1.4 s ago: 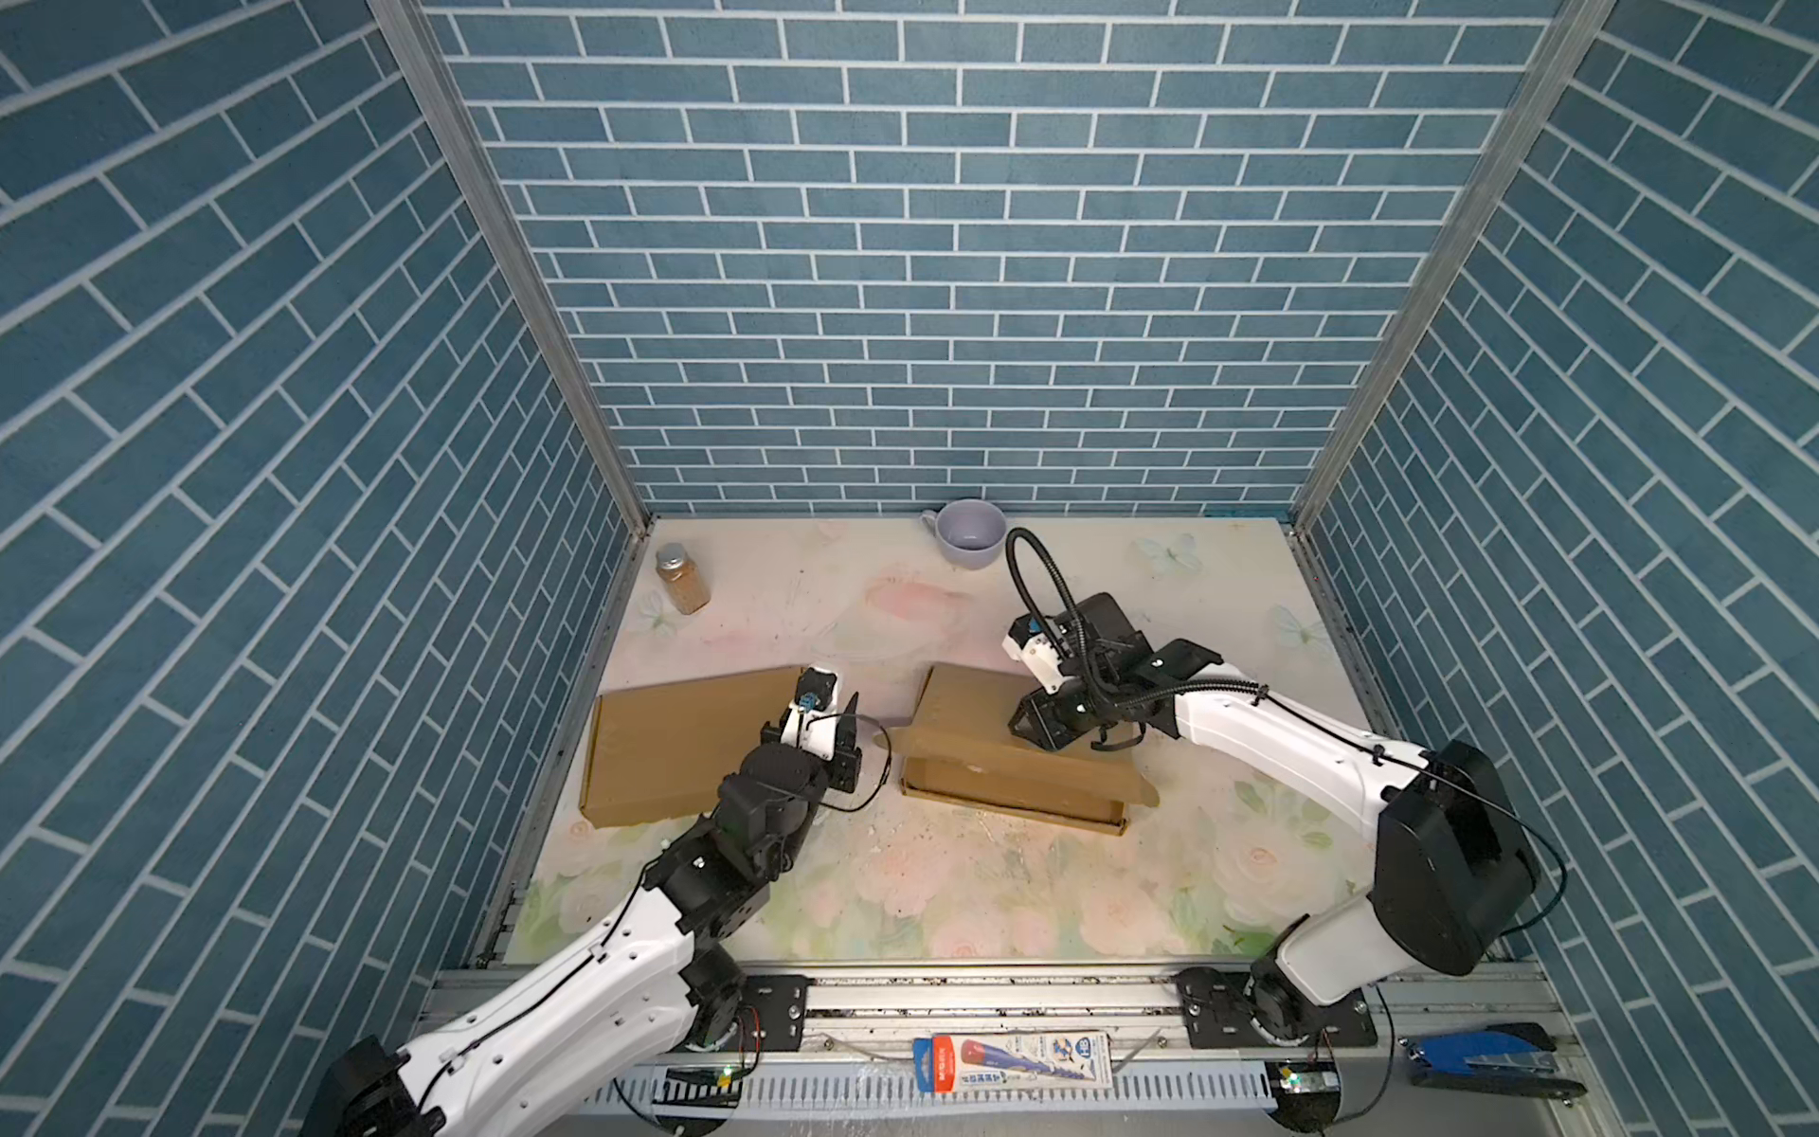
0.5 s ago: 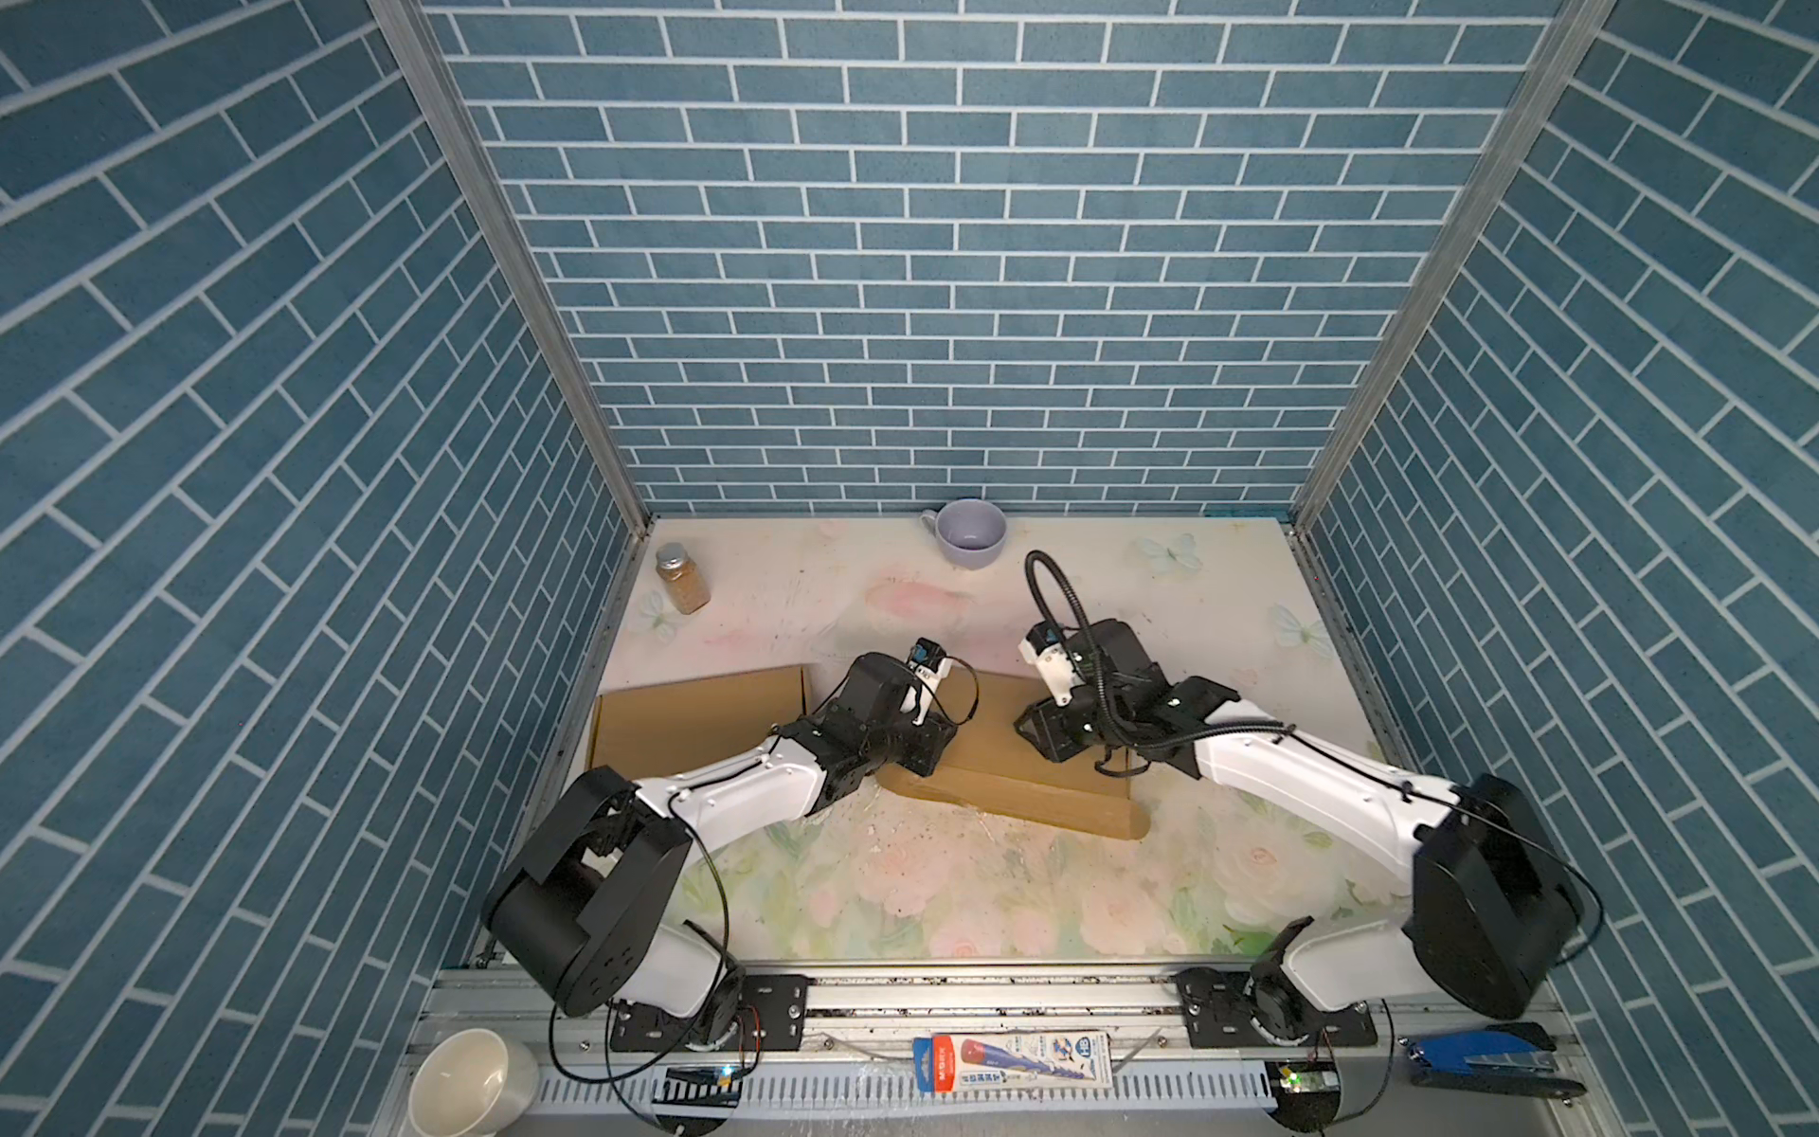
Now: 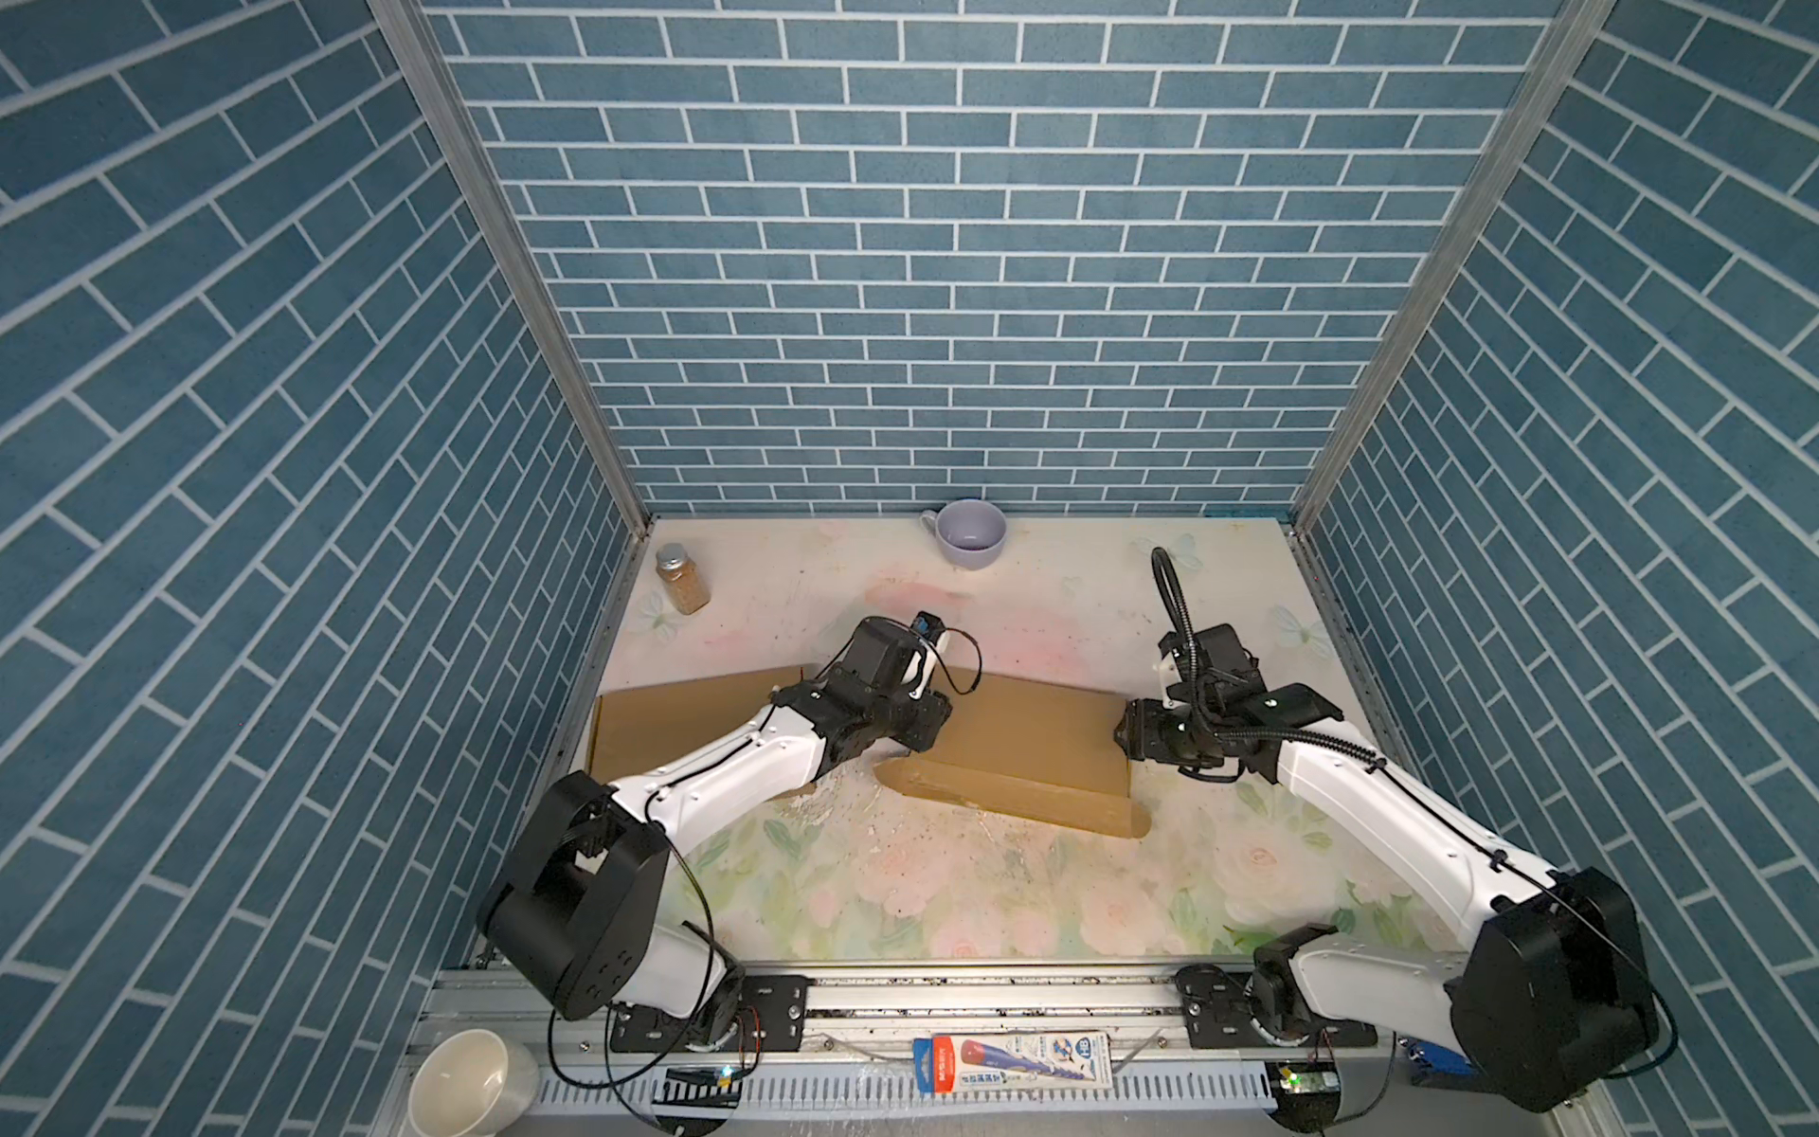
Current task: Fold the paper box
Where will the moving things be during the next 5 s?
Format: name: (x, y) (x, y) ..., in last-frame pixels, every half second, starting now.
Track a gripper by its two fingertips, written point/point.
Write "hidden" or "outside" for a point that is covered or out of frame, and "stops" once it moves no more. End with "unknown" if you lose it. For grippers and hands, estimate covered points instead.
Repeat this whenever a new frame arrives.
brown cardboard box: (1018, 753) (1016, 753) (1015, 753) (1007, 749) (999, 740) (992, 732) (992, 726) (992, 719) (1006, 702) stops
robot's left gripper: (919, 697)/(949, 711) (887, 707)/(926, 714) (909, 717)/(932, 718) (906, 715)/(922, 713) (900, 711)/(915, 709) (889, 705)/(907, 701) (888, 704)/(905, 700) (863, 696)/(894, 689) (935, 670)/(969, 715) (980, 717)/(988, 777) (973, 694)/(977, 745)
robot's right gripper: (1117, 735)/(1156, 741) (1100, 768)/(1132, 778) (1105, 752)/(1139, 782) (1098, 748)/(1127, 789) (1079, 739)/(1104, 777) (1064, 730)/(1083, 764) (1064, 721)/(1082, 755) (1065, 715)/(1073, 737) (1081, 697)/(1087, 724) (1082, 701)/(1085, 732) (1081, 706)/(1082, 739)

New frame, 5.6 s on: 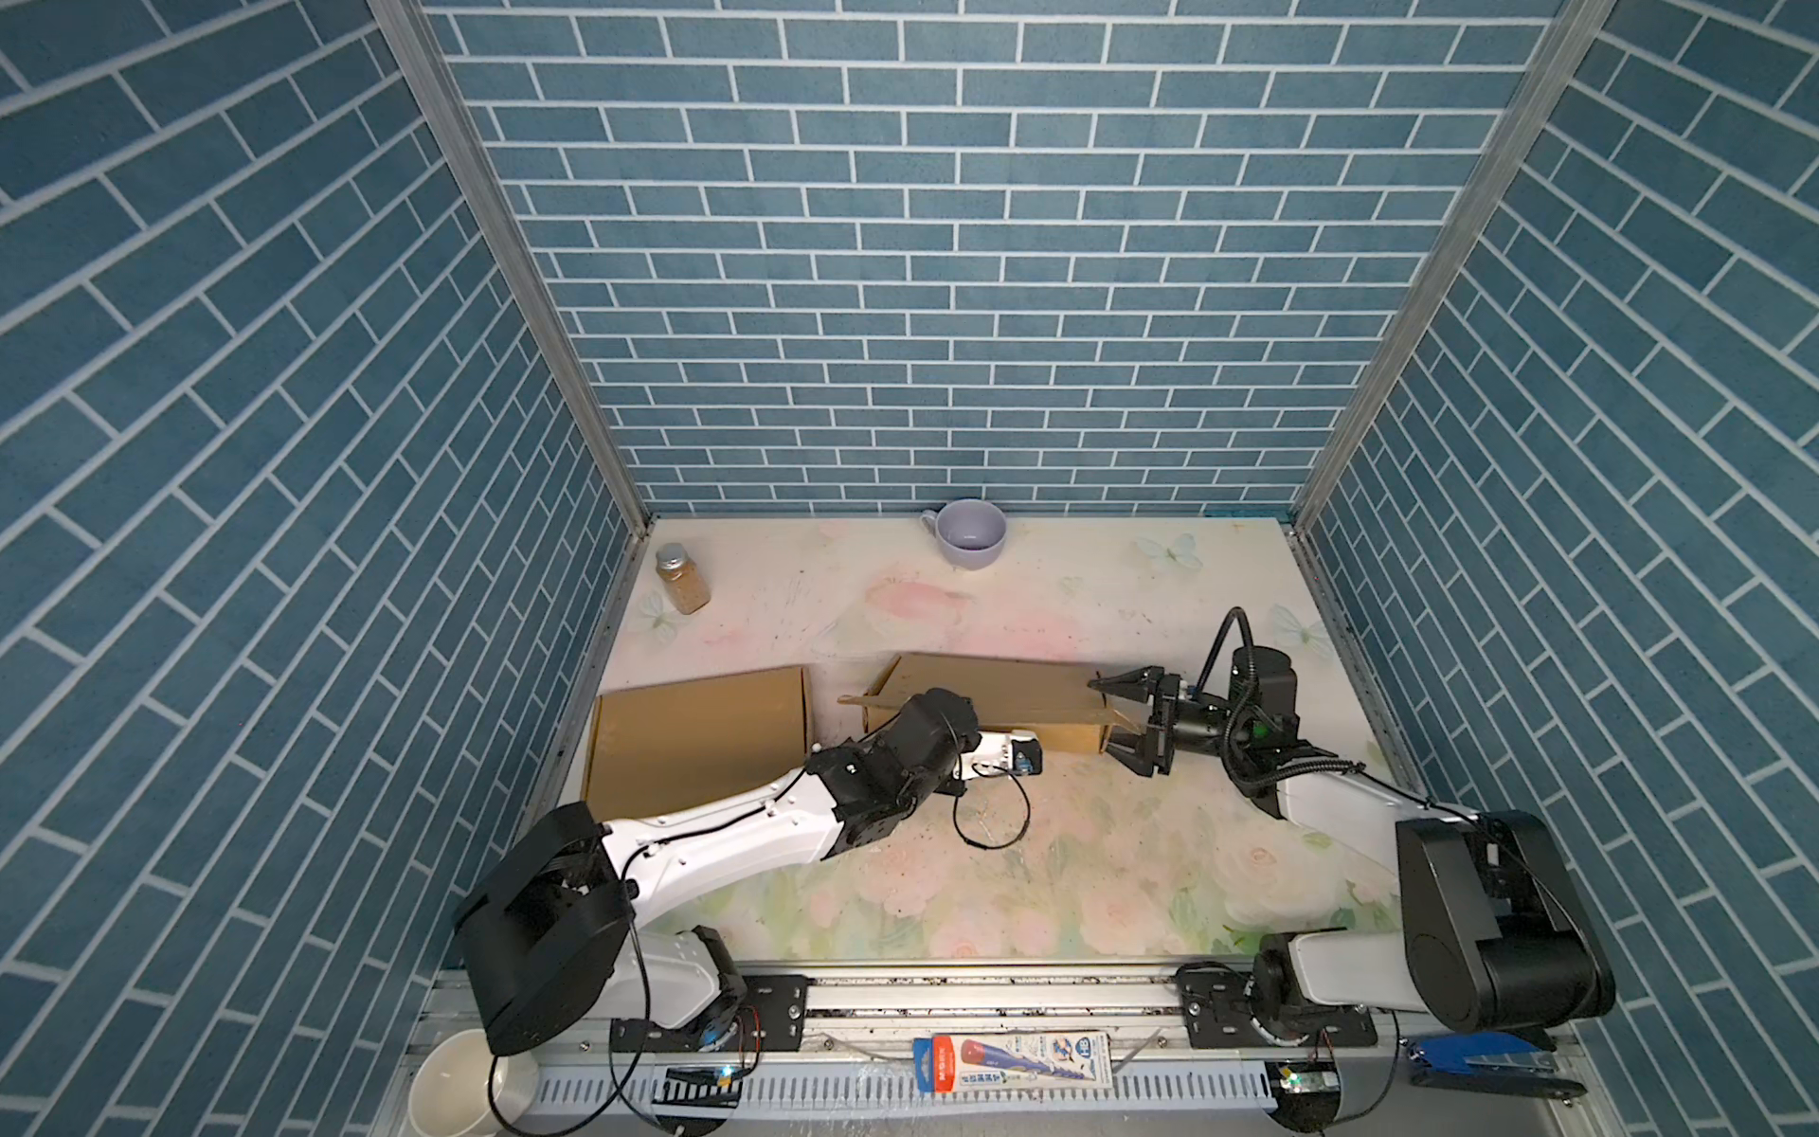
robot's right gripper: (1091, 683)/(1088, 733) (1165, 652)/(1169, 691) (1126, 695)/(1153, 714) (1095, 677)/(1116, 688) (1107, 671)/(1137, 677) (1124, 665)/(1150, 653) (1123, 660)/(1125, 659) (1114, 660)/(1115, 660) stops

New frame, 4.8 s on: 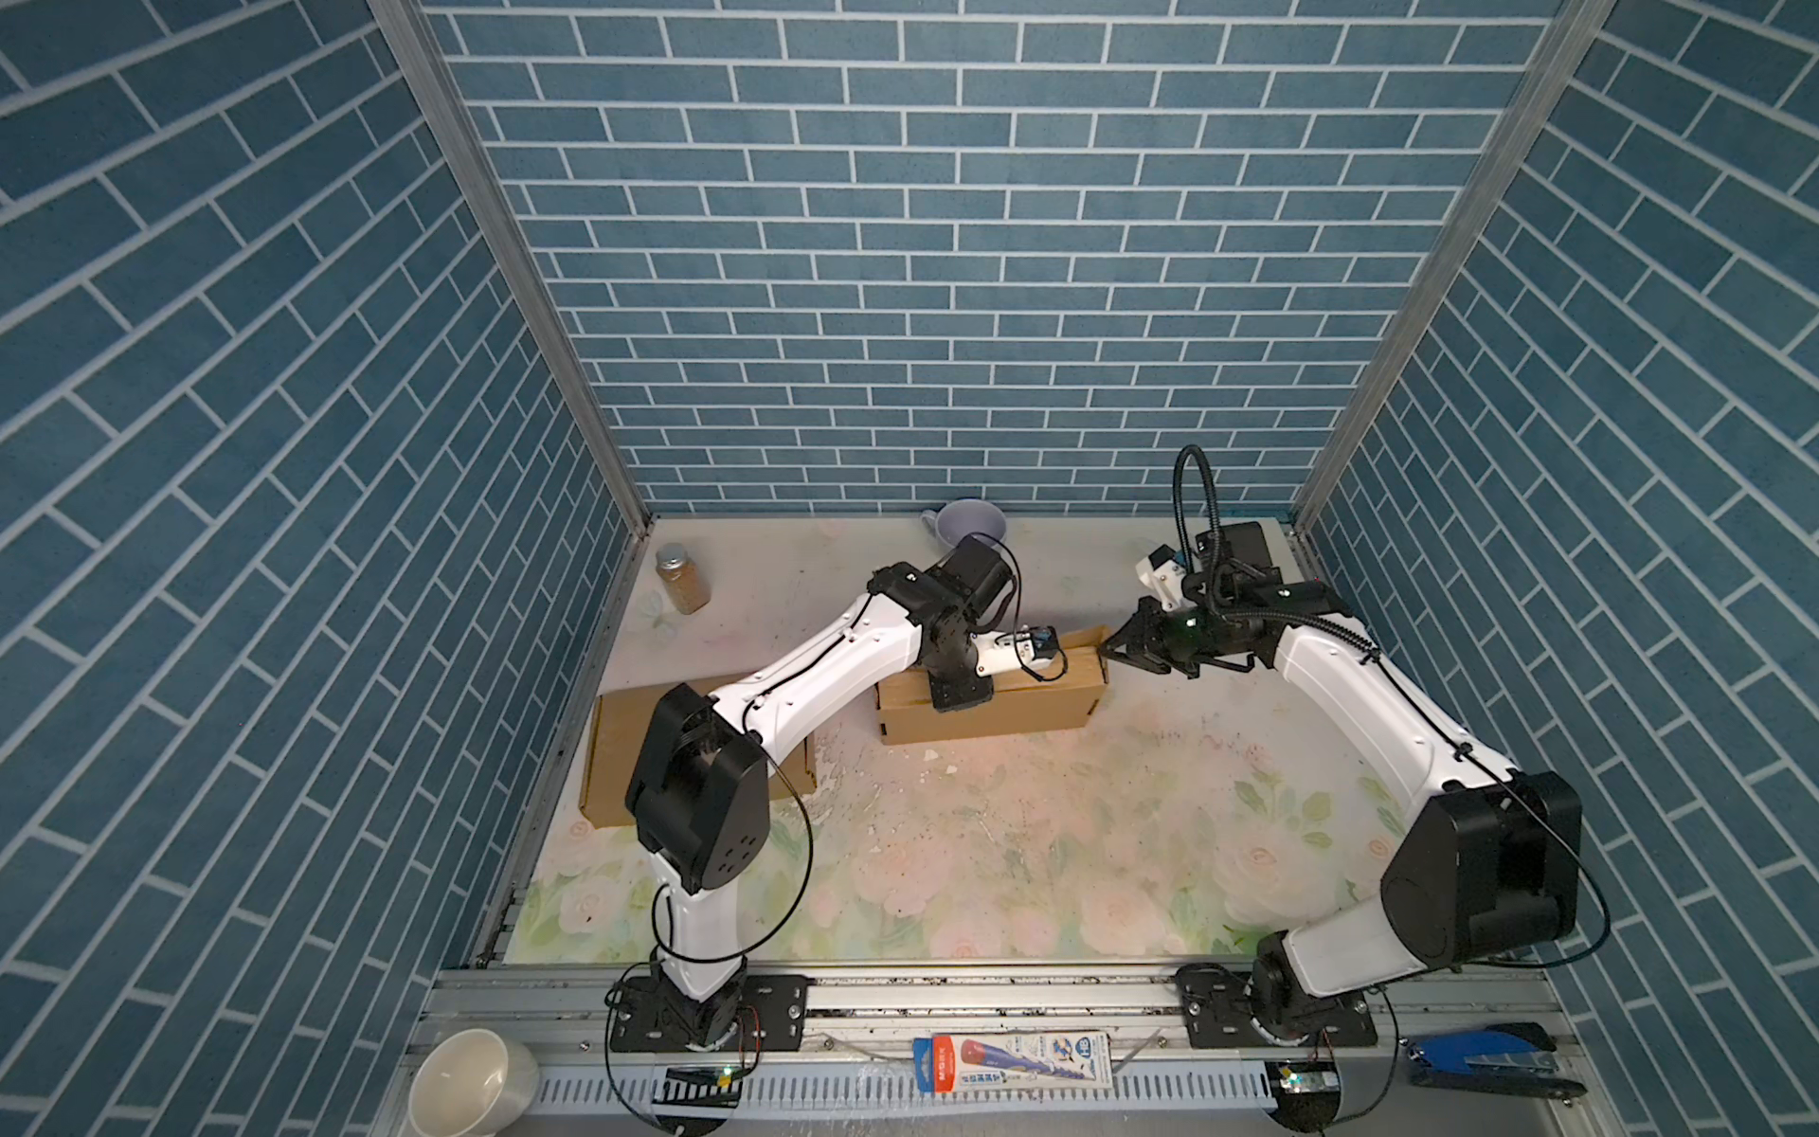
robot's left gripper: (975, 683)/(980, 703) (976, 683)/(980, 704) (975, 683)/(980, 703) (976, 683)/(980, 703) (976, 682)/(980, 702) (971, 674)/(977, 703) (958, 662)/(971, 706) (897, 624)/(927, 658) (852, 660)/(894, 678) (862, 659)/(890, 669) (841, 644)/(882, 663)

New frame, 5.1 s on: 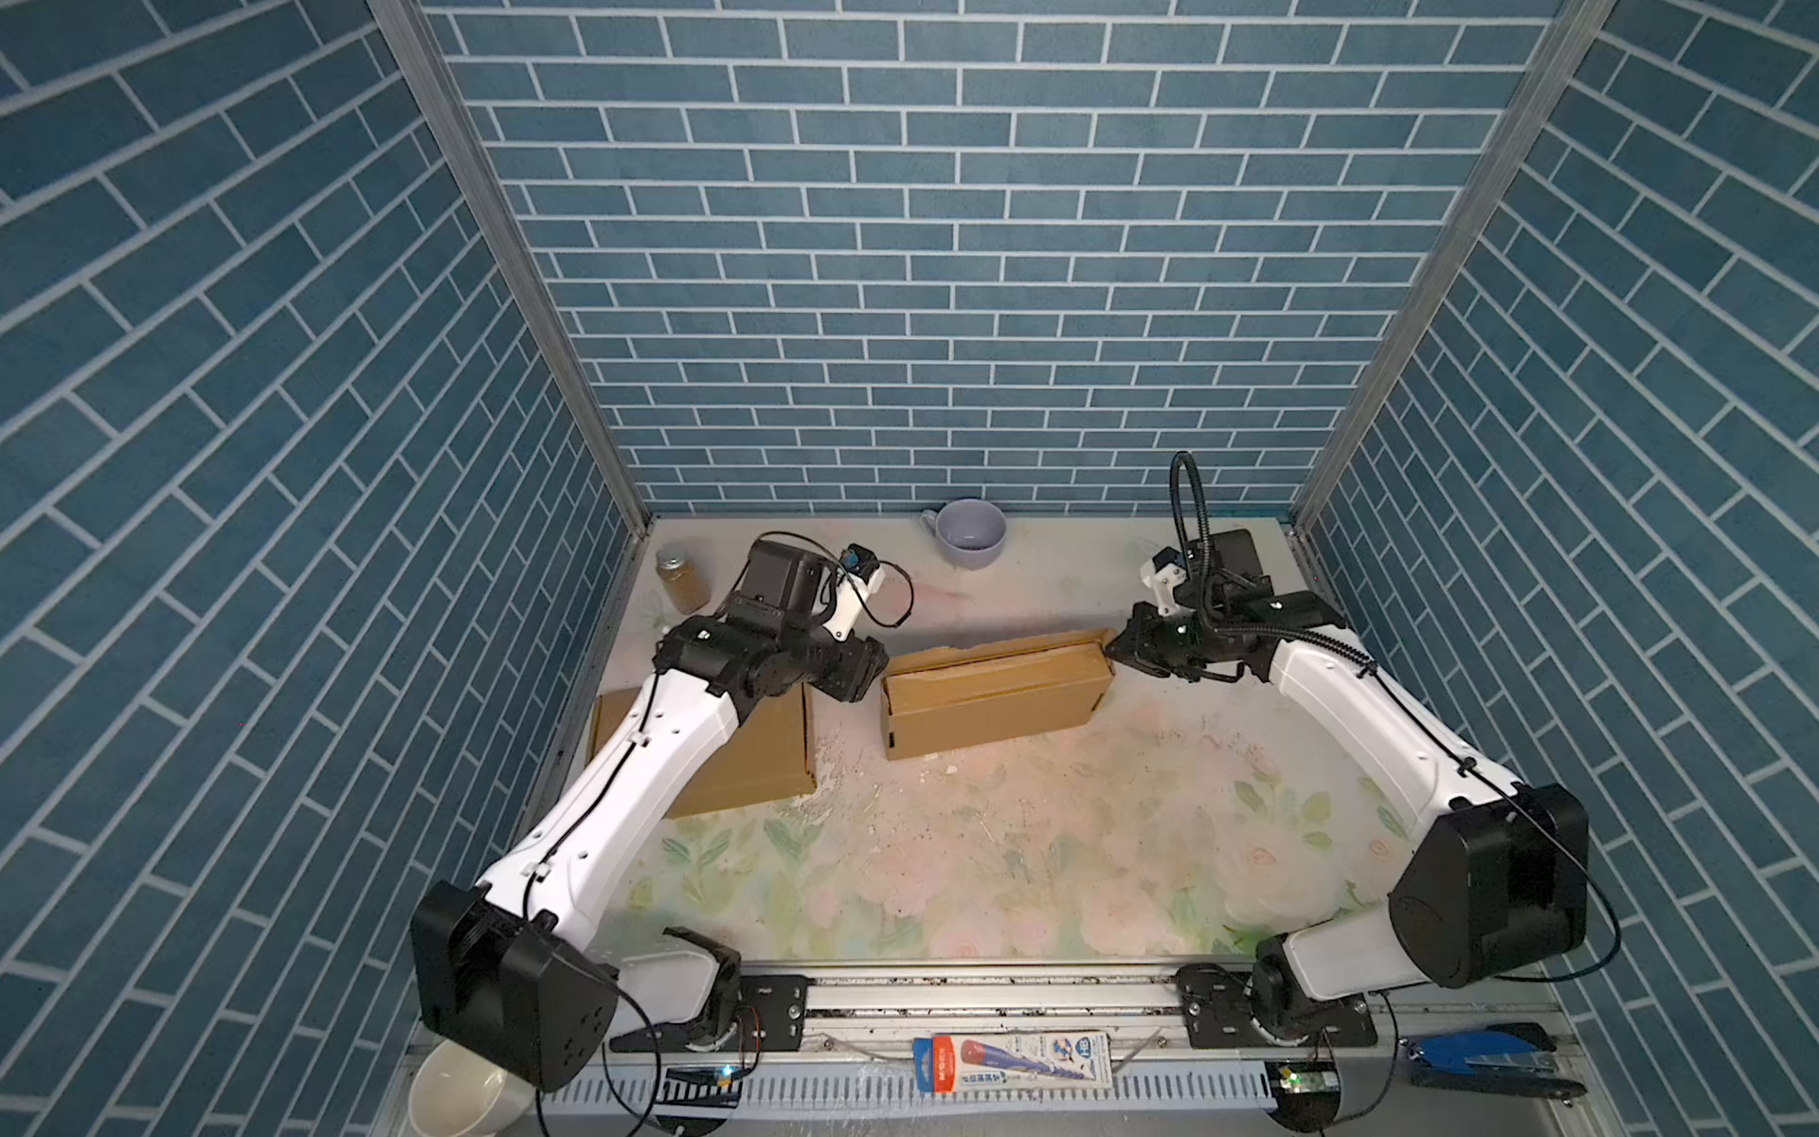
robot's left gripper: (846, 641)/(885, 662) (867, 668)/(877, 674) stops
robot's right gripper: (1110, 652)/(1110, 652) (1108, 652)/(1109, 652) (1108, 652)/(1108, 652) (1103, 653)/(1103, 653) (1100, 653)/(1101, 653) (1100, 653)/(1100, 653) (1098, 652)/(1099, 653) (1105, 664)/(1120, 673) (1082, 656)/(1131, 619) (1029, 679)/(1048, 610) (1001, 677)/(1012, 606)

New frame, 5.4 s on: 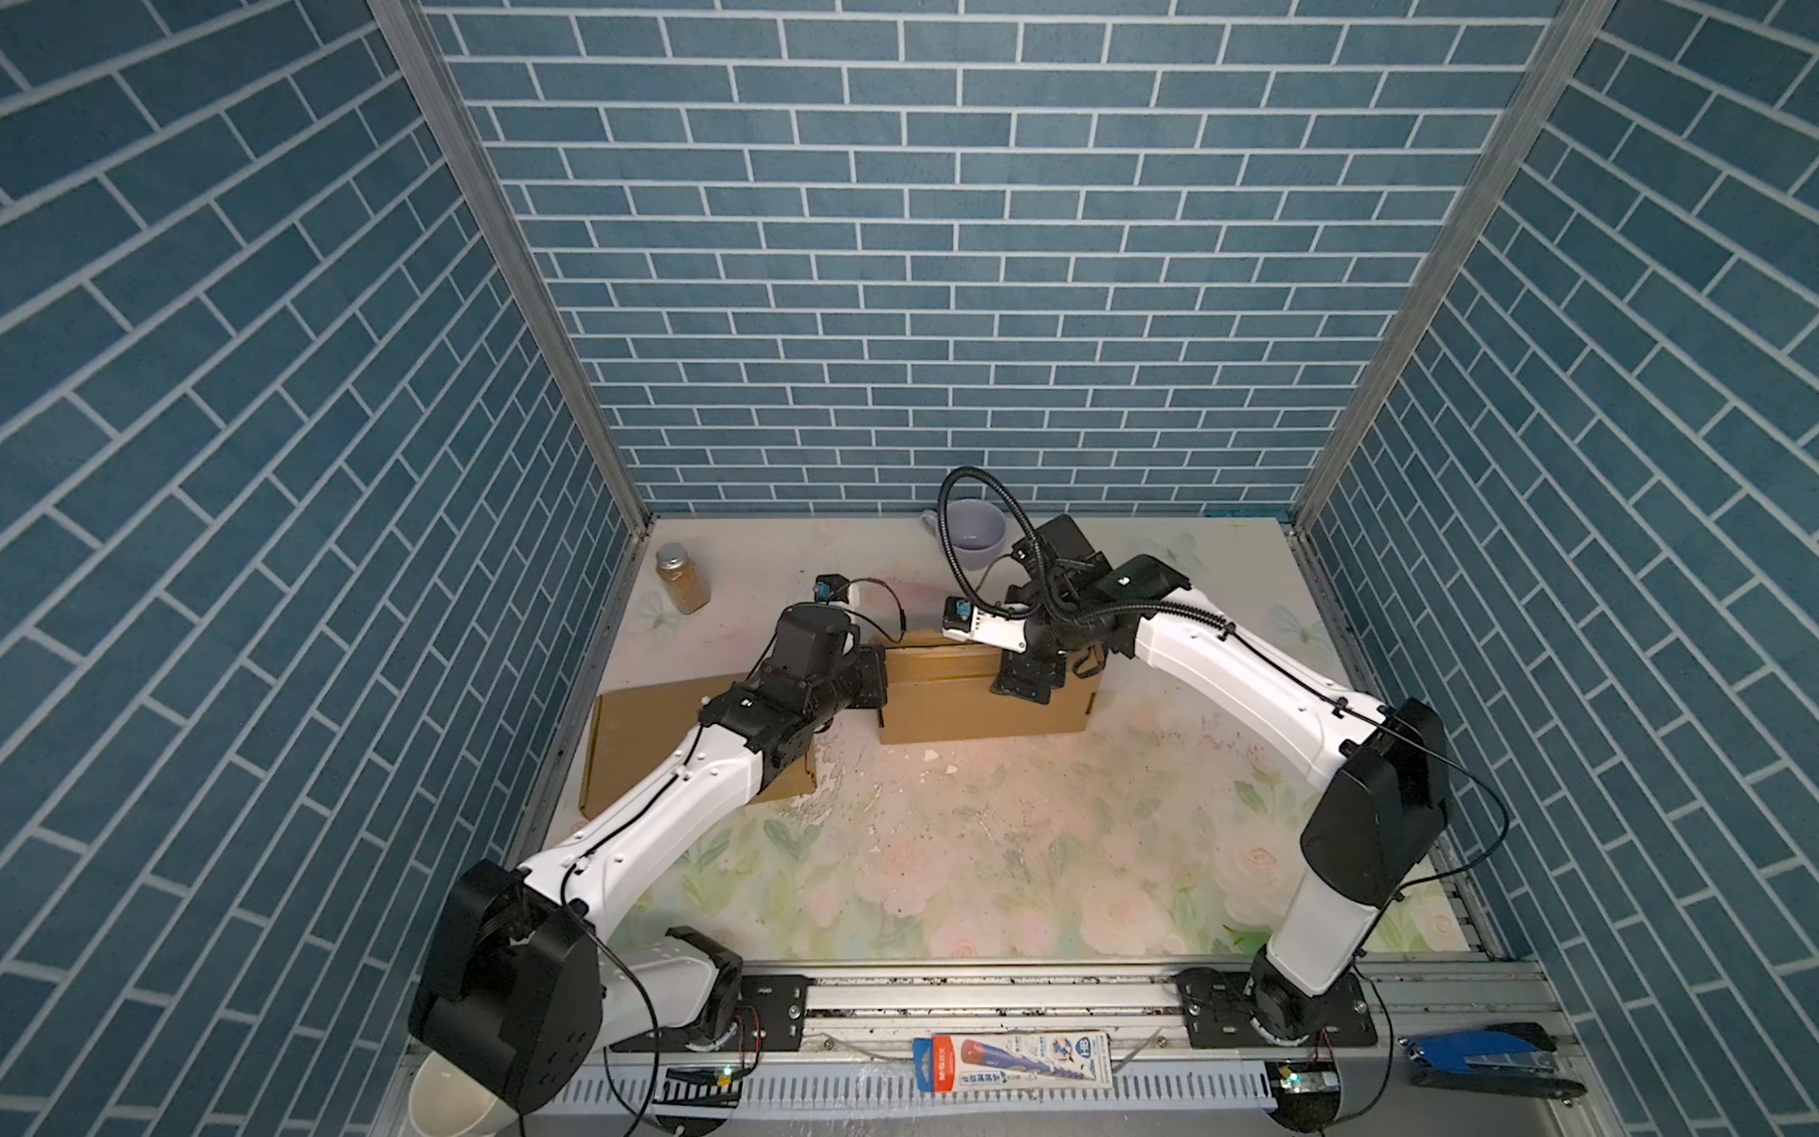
robot's left gripper: (878, 660)/(878, 660) (883, 659)/(883, 659) (881, 669)/(900, 669) (841, 618)/(874, 612) (877, 621)/(901, 615) (882, 624)/(891, 622) (874, 627)/(892, 626) (863, 641)/(884, 644) (872, 643)/(880, 644) (877, 633)/(878, 633) (876, 629)/(876, 629)

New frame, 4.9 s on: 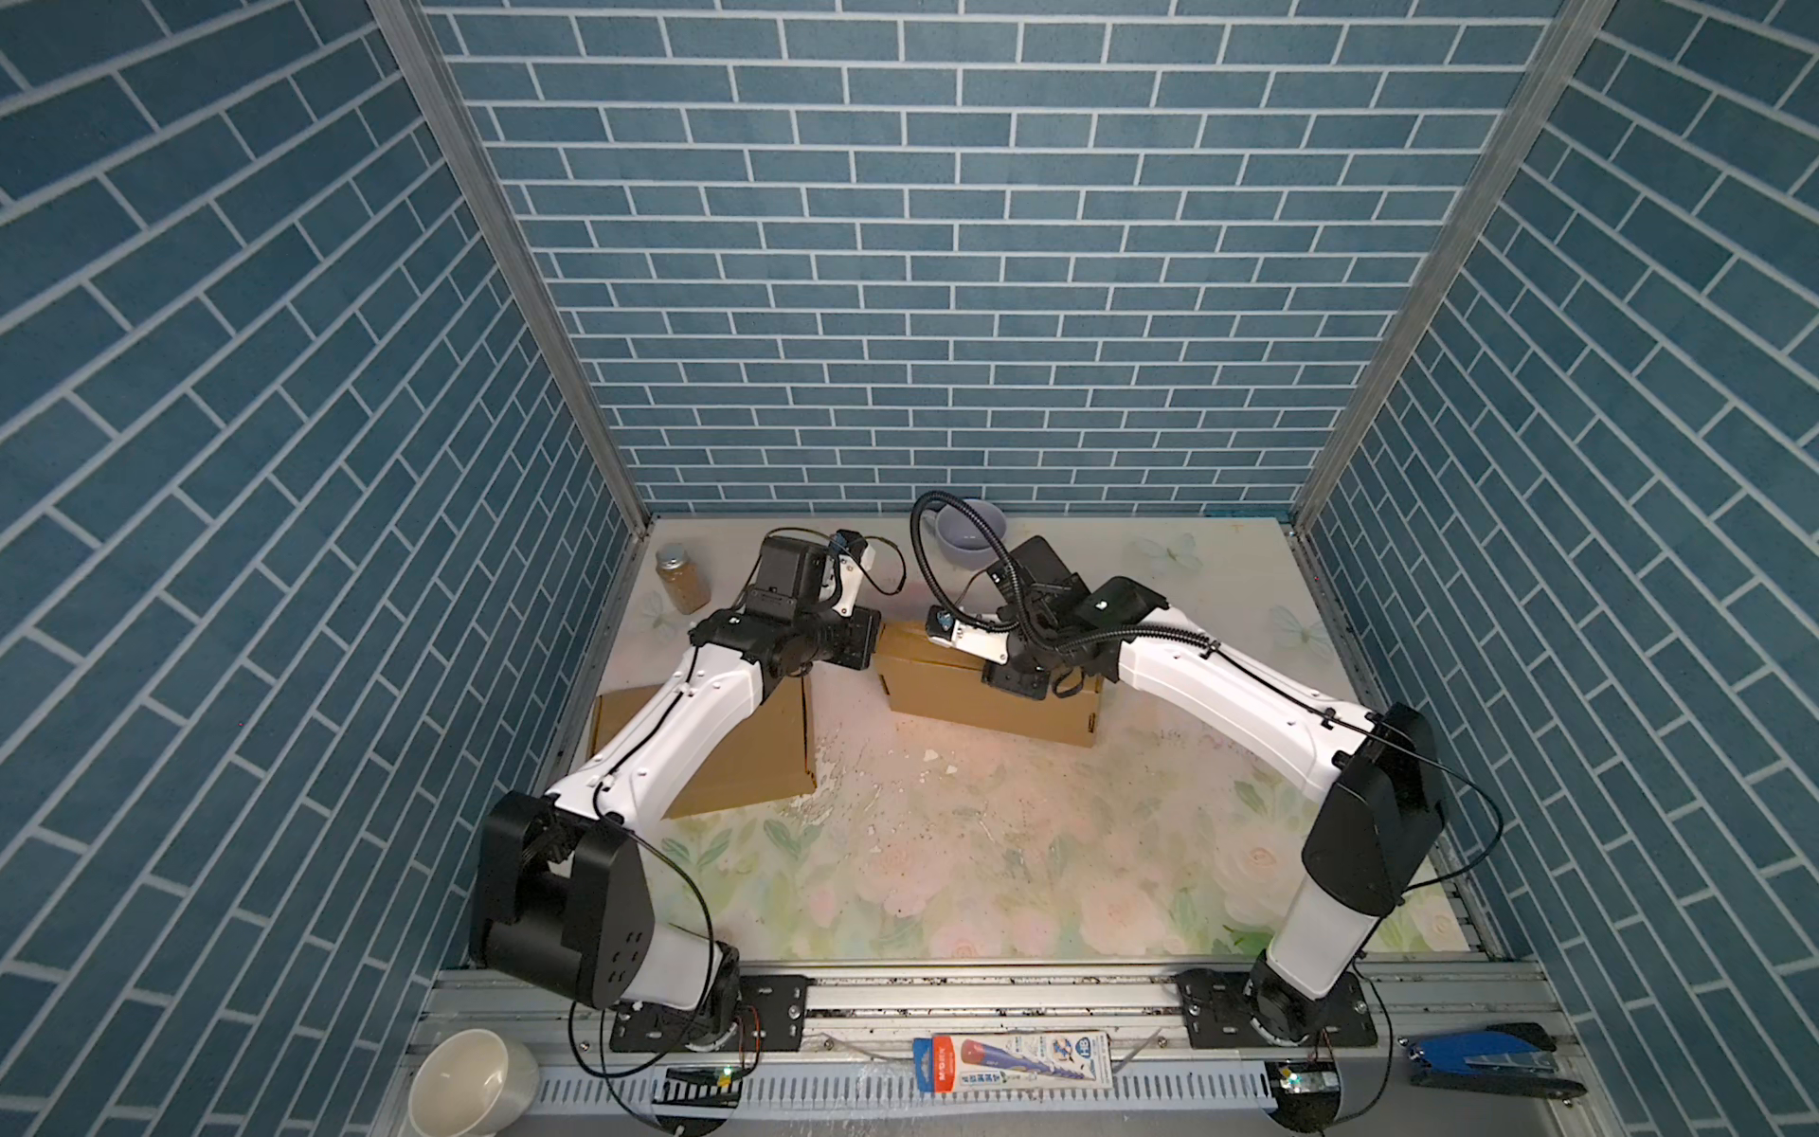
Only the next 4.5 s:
robot's left gripper: (877, 629)/(877, 629) (895, 625)/(895, 625) (898, 624)/(898, 624) (883, 636)/(895, 639) (877, 588)/(907, 591) (881, 630)/(907, 631) stops
robot's right gripper: (987, 677)/(994, 643) (983, 682)/(991, 642) (984, 675)/(992, 637) (985, 667)/(992, 638) (984, 666)/(991, 637) (983, 675)/(993, 639) (1037, 641)/(1070, 610) (1095, 654)/(1132, 665) (1095, 673)/(1119, 683) (1087, 676)/(1108, 687)

